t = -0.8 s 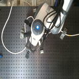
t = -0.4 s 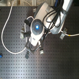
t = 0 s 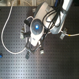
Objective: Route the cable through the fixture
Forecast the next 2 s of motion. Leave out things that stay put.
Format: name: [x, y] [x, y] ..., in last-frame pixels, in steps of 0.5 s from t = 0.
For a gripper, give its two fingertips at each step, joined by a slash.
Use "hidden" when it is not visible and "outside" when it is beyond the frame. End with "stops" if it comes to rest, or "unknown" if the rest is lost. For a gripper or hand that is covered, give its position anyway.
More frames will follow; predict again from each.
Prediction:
robot's right gripper: [39, 34]/[39, 33] [39, 34]/[39, 33] [38, 34]/[38, 33] [38, 35]/[38, 34] [38, 35]/[38, 35]

